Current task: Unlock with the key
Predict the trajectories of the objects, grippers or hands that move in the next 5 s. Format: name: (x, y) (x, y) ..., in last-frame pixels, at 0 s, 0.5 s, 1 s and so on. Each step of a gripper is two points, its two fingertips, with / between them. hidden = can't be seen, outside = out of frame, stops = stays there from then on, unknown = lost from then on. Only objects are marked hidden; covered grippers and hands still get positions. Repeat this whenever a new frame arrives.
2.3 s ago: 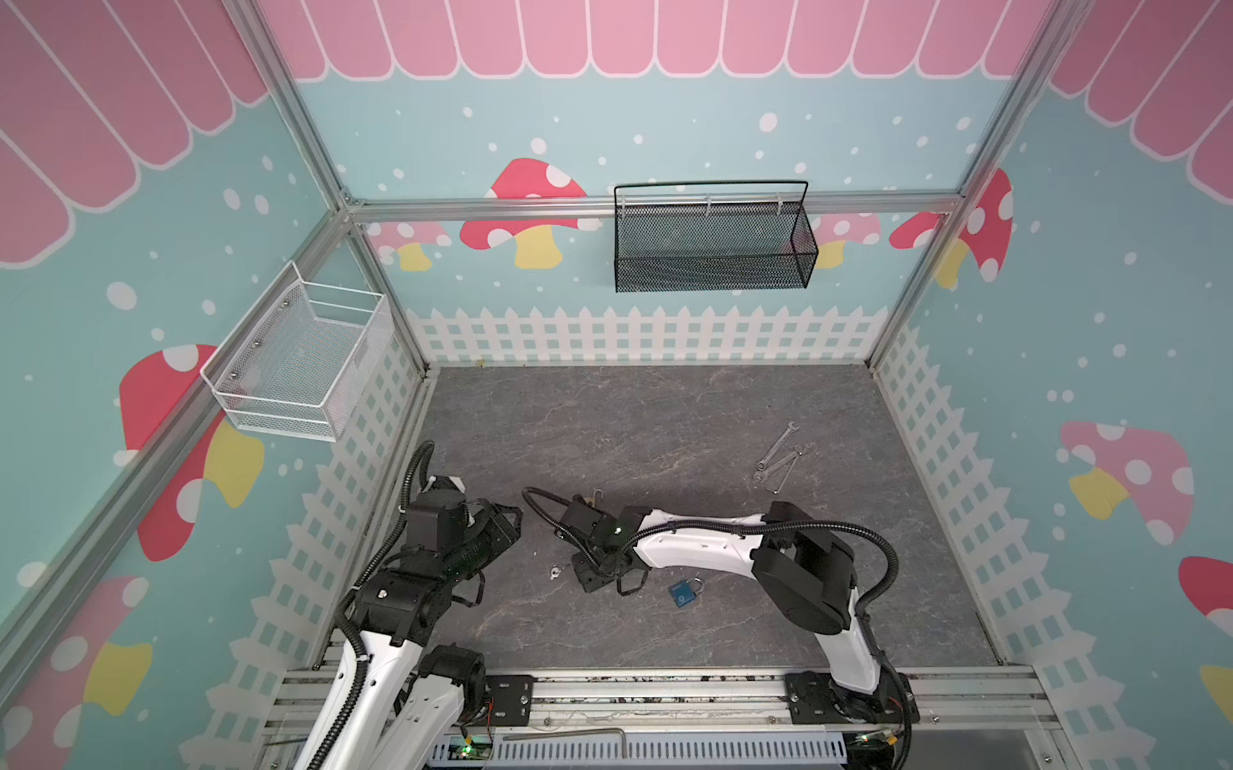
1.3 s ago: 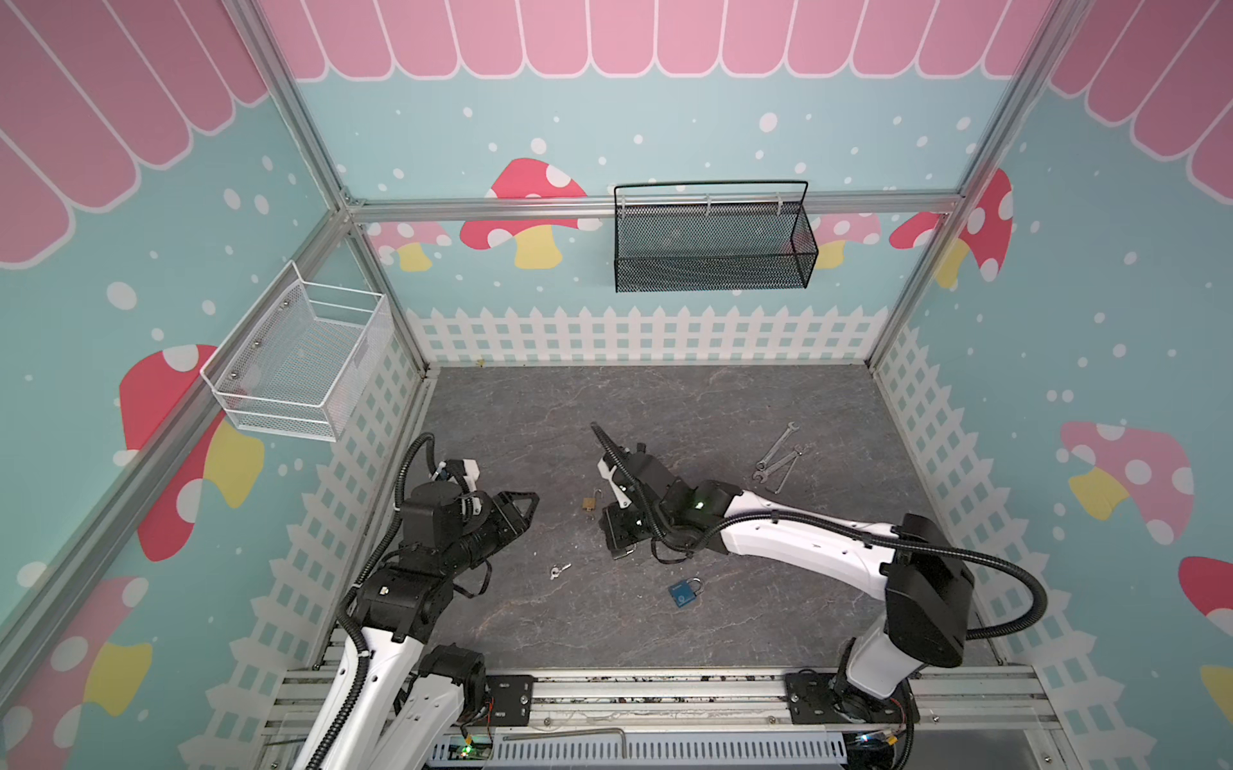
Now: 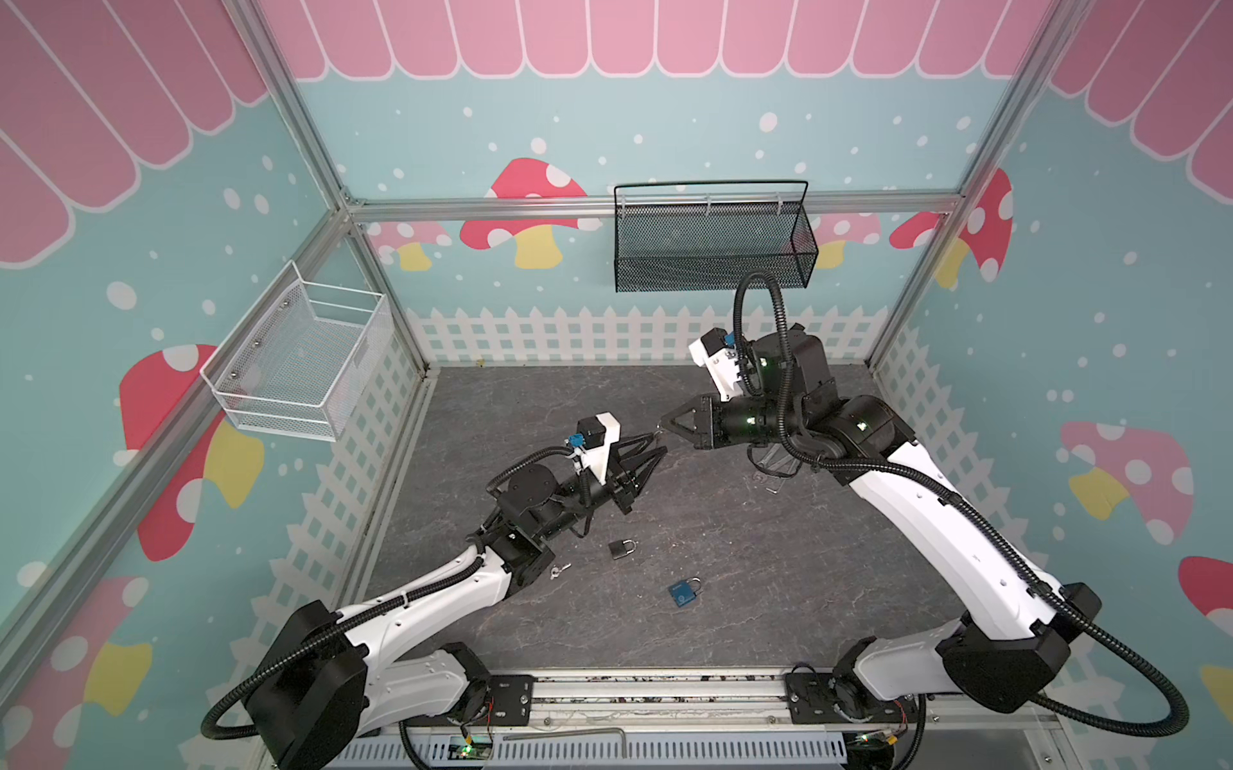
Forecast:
robot's left gripper: (656, 438)/(666, 449) (663, 434)/(669, 441) (668, 438)/(671, 442) (671, 440)/(672, 441) (674, 452)/(674, 452) (673, 460)/(673, 460) (673, 463)/(674, 463) (664, 453)/(671, 466) (639, 445)/(651, 447) (653, 432)/(659, 428) (663, 426)/(666, 425)
robot's right gripper: (663, 422)/(663, 422) (664, 422)/(664, 422) (665, 420)/(665, 420) (669, 418)/(669, 418) (661, 432)/(676, 428) (660, 445)/(669, 439) (663, 448)/(666, 446) (670, 441)/(670, 441) (672, 428)/(673, 428) stops

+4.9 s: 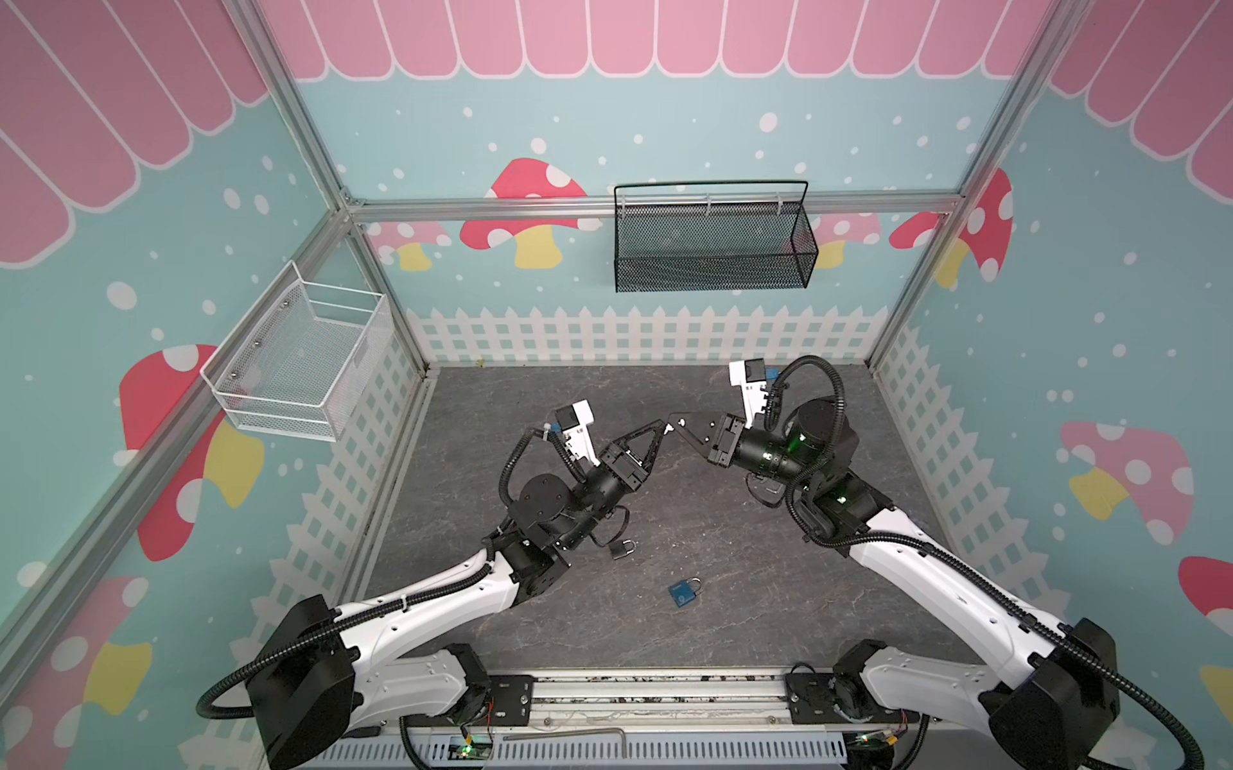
small silver key: (670, 427) (674, 424) (677, 437) (680, 461) (682, 468) (683, 468) (684, 469) (683, 471) (682, 474) (684, 466) (727, 495)
robot's left gripper: (662, 427)/(664, 425) (668, 423)/(669, 422) (663, 427)/(663, 427) (670, 463)/(670, 463) (676, 467)/(676, 467) (679, 466)/(679, 466) (679, 466)/(679, 466) (678, 469)/(678, 469) (676, 470)/(676, 470) (663, 455)/(674, 461) (666, 516)/(689, 528)
robot's right gripper: (671, 419)/(671, 419) (671, 415)/(671, 416) (687, 426)/(693, 426) (684, 467)/(688, 463) (683, 479)/(684, 475) (683, 479)/(682, 477) (683, 477)/(683, 476) (683, 478)/(683, 476) (683, 478)/(683, 478) (690, 472)/(690, 472) (734, 501)/(734, 501)

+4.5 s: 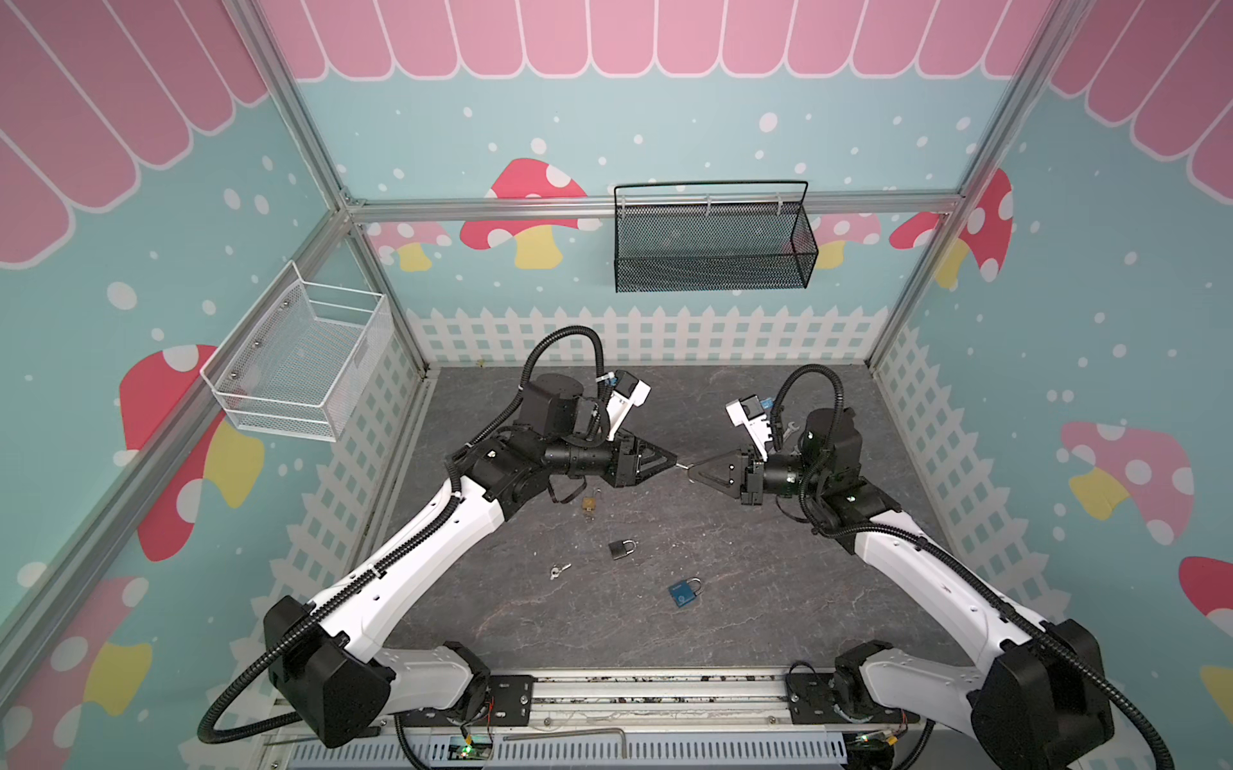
small silver key: (684, 466) (727, 495) (746, 507) (747, 508) (747, 508) (747, 508) (747, 508) (749, 506) (746, 501) (713, 511) (685, 513)
robot's left gripper: (663, 455)/(674, 461) (666, 515)/(689, 528) (682, 574)/(706, 595) (680, 578)/(705, 600) (679, 591)/(702, 610) (678, 590)/(699, 603) (680, 595)/(694, 603) (678, 593)/(692, 600) (649, 539)/(664, 536) (629, 527)/(642, 518) (637, 514)/(649, 503)
robot's right gripper: (690, 472)/(690, 472) (734, 501)/(734, 501) (752, 514)/(752, 514) (754, 514)/(754, 514) (755, 514)/(755, 514) (756, 513)/(756, 513) (757, 513)/(757, 513) (758, 513)/(758, 513) (763, 503)/(763, 503) (711, 522)/(711, 522) (670, 541)/(670, 541)

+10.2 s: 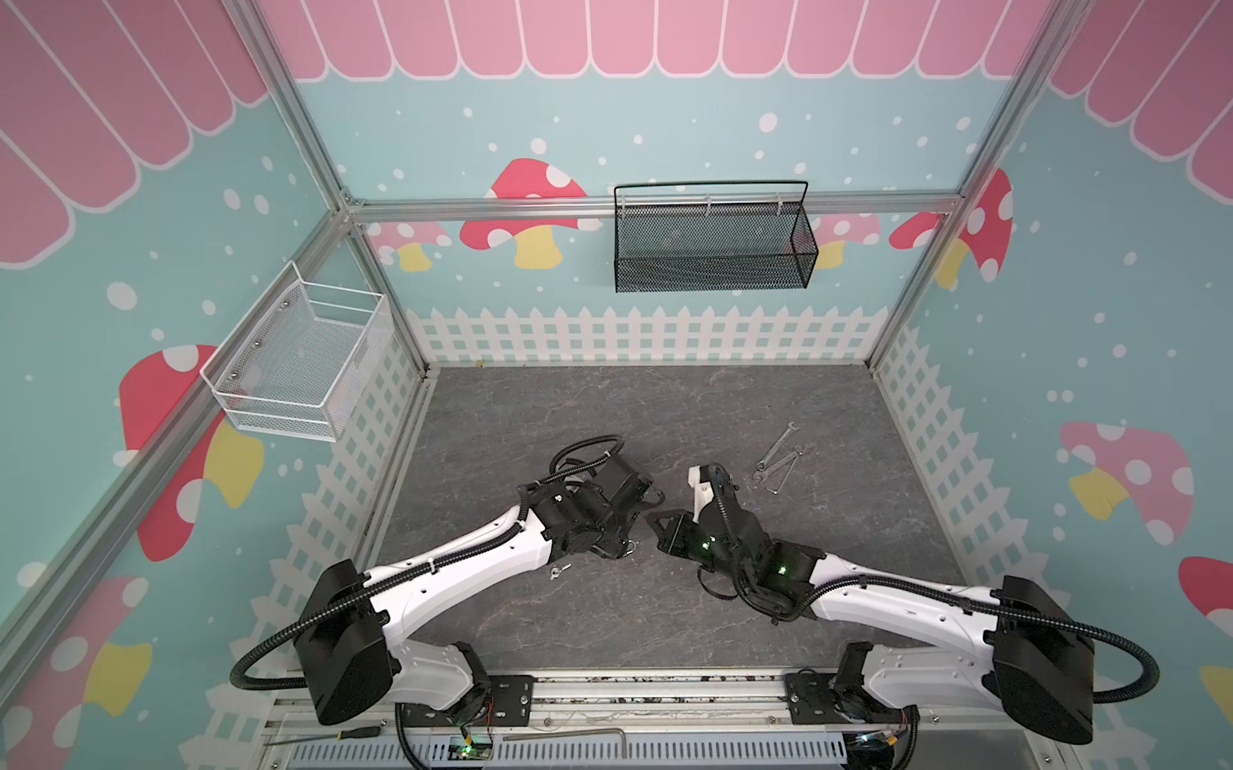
robot's left gripper: (626, 516)/(633, 502) (623, 514)/(628, 498) (620, 508)/(625, 492) (618, 507)/(623, 491) (626, 508)/(631, 493) (628, 508)/(632, 492) (627, 504)/(632, 489) (630, 502)/(633, 488) (636, 501)/(638, 486) (633, 498)/(637, 483) (623, 486)/(630, 472)
robot's right gripper: (647, 516)/(647, 516) (641, 512)/(641, 512) (639, 506)/(639, 506) (636, 504)/(636, 504) (637, 503)/(637, 503) (636, 501)/(636, 501) (636, 499)/(636, 499) (638, 498)/(638, 498) (645, 496)/(645, 497) (645, 494)/(645, 494) (659, 476)/(669, 488)

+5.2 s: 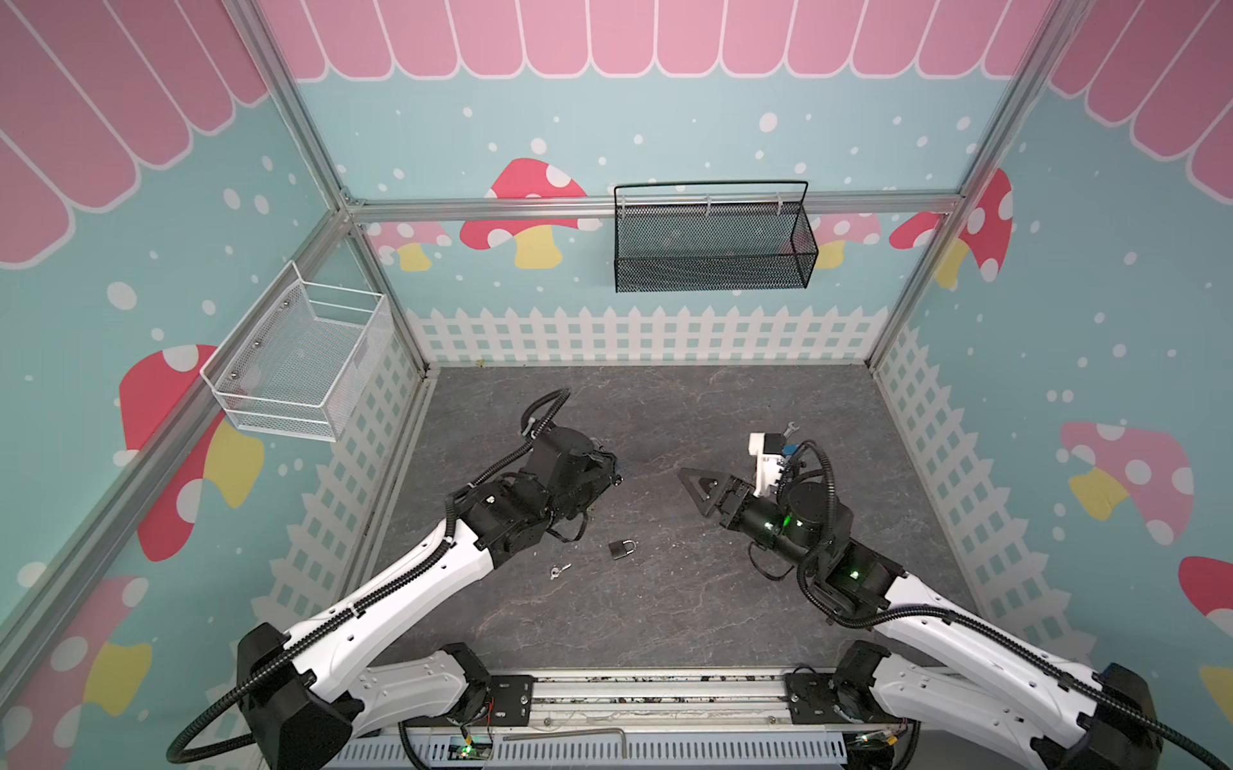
blue padlock: (611, 474) (613, 477) (626, 476) (633, 475) (635, 477) (640, 481) (645, 470) hidden hidden hidden hidden
robot's left gripper: (602, 471)/(613, 460) (604, 485)/(618, 489) (624, 481)/(637, 489) (628, 479)/(641, 488) (631, 480)/(644, 489) (629, 481)/(642, 490) (632, 472)/(645, 479) (632, 473)/(645, 473) (630, 479)/(644, 478) (626, 483)/(639, 482) (621, 483)/(641, 481)
robot's right gripper: (683, 470)/(697, 482) (675, 441)/(709, 438) (647, 446)/(685, 435) (635, 442)/(676, 427) (641, 449)/(684, 431) (651, 453)/(694, 434) (695, 452)/(744, 441) (711, 479)/(754, 484) stops

